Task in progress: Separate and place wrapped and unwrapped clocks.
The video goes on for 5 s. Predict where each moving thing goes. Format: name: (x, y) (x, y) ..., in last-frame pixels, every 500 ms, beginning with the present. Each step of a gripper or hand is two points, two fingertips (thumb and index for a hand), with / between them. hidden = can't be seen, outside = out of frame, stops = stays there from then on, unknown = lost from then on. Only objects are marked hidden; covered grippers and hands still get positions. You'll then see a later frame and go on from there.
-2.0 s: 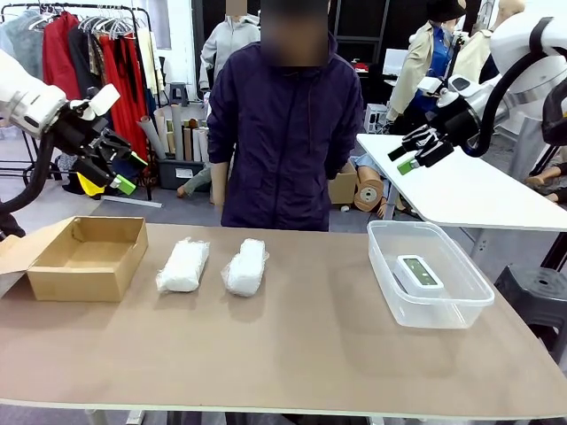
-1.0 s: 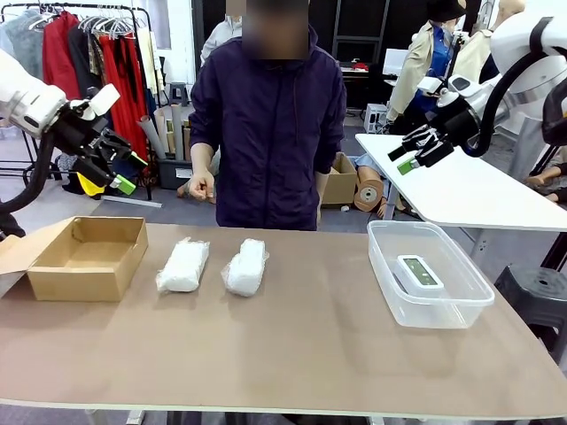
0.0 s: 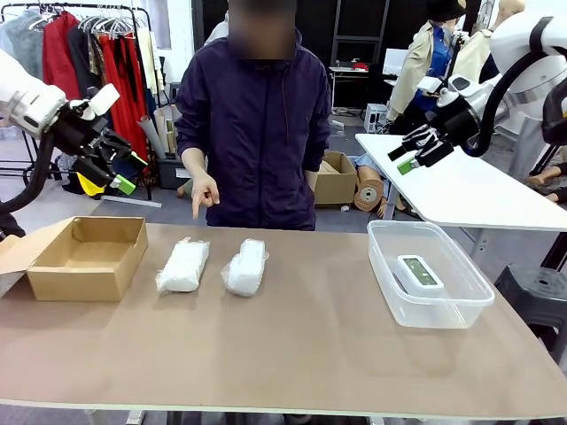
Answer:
robot's left gripper: (132, 190)/(144, 168) (132, 190)/(144, 168) (132, 190)/(144, 168) (138, 192)/(144, 171) (153, 199)/(142, 180) (156, 201)/(144, 183) (157, 199)/(140, 182) (157, 199)/(140, 182) (157, 198)/(139, 182) (159, 199)/(142, 182) (169, 200)/(152, 184)

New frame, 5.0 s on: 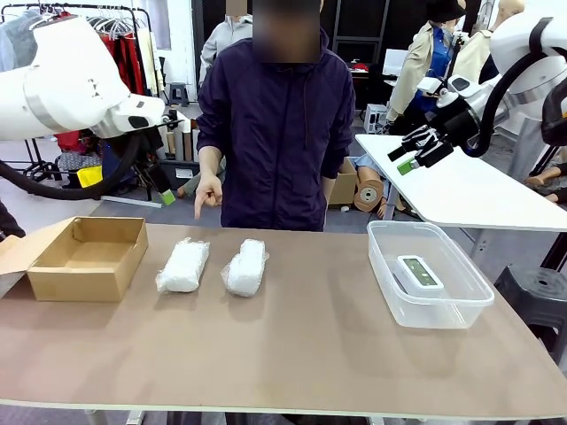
white bubble-wrapped clock: (183, 265) (183, 265) (183, 265) (183, 265) (183, 265) (183, 265) (183, 265) (183, 265) (183, 265) (183, 266) (181, 253)
robot's left gripper: (169, 200)/(152, 184) (194, 199)/(169, 188) (203, 220)/(173, 208) (202, 222)/(171, 212) (199, 230)/(166, 222) (210, 243)/(177, 239) (201, 250)/(167, 246) (204, 259)/(170, 256) (203, 265)/(169, 261) (199, 270)/(170, 267) (200, 260)/(172, 256)

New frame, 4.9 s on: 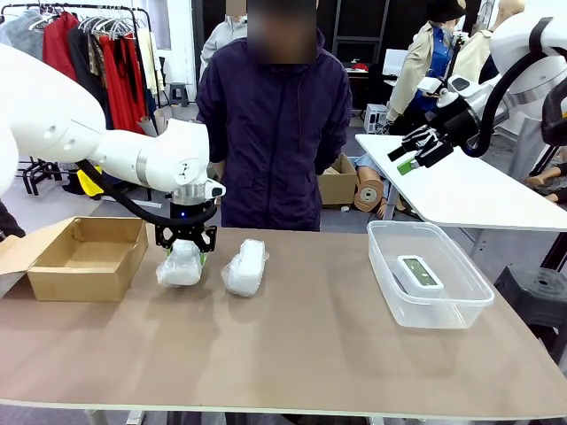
white bubble-wrapped clock: (183, 260) (174, 225) (176, 183) (182, 173) (185, 166) (185, 166) (178, 165) (122, 170) (73, 191) (62, 206) (59, 213)
robot's left gripper: (200, 264)/(172, 261) (193, 230)/(164, 225) (197, 187)/(166, 182) (206, 167)/(175, 160) (206, 169)/(175, 162) (206, 169)/(175, 162) (202, 169)/(172, 162) (142, 166)/(110, 158) (92, 196)/(56, 190) (82, 213)/(45, 209) (83, 213)/(46, 208)

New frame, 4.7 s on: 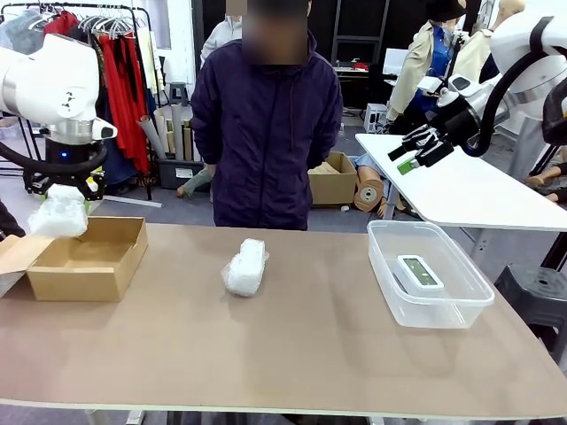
white bubble-wrapped clock: (60, 211) (59, 214) (58, 218) (60, 222) (72, 230) (75, 241) (69, 248) (70, 254) (73, 255) stops
robot's left gripper: (82, 213)/(46, 208) (80, 213)/(44, 207) (73, 217)/(38, 210) (76, 226)/(43, 218) (90, 232)/(59, 223) (94, 243)/(64, 235) (85, 253)/(55, 244) (87, 261)/(58, 251) (88, 261)/(58, 251) (92, 254)/(56, 242) (91, 237)/(54, 225)

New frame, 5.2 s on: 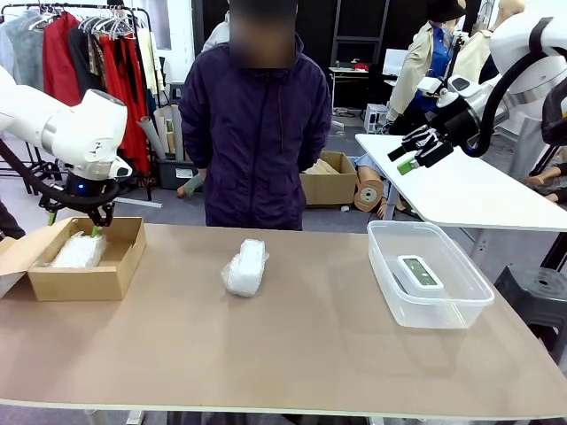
hand on the left: outside outside outside outside outside outside outside outside (215, 228)/(210, 236) (232, 219)/(226, 229) (254, 206)/(245, 220)
robot's left gripper: (90, 236)/(52, 224) (91, 237)/(54, 225) (91, 235)/(54, 223) (89, 202)/(61, 192) (90, 188)/(88, 178) (101, 179)/(116, 164) (108, 168)/(125, 151) stops

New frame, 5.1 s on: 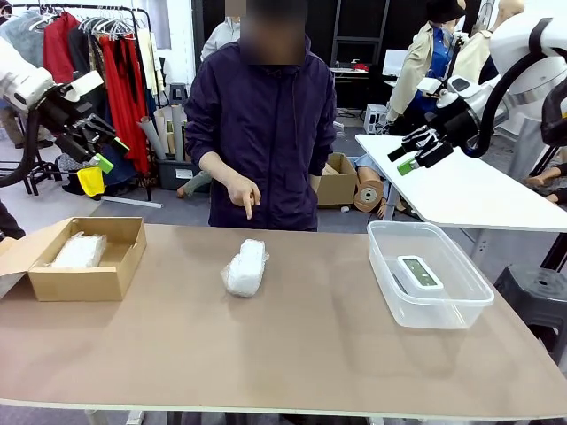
hand on the left: (258, 204)/(249, 219) (259, 202)/(250, 217) (264, 201)/(253, 214) (266, 200)/(255, 211) (267, 201)/(255, 212) stops
robot's left gripper: (110, 169)/(126, 152) (110, 169)/(126, 152) (110, 169)/(126, 152) (135, 158)/(142, 143) (167, 163)/(156, 147) (172, 182)/(156, 167) (169, 180)/(151, 164) (197, 196)/(168, 183) (238, 220)/(206, 212) (250, 240)/(215, 236) (256, 256)/(222, 253)

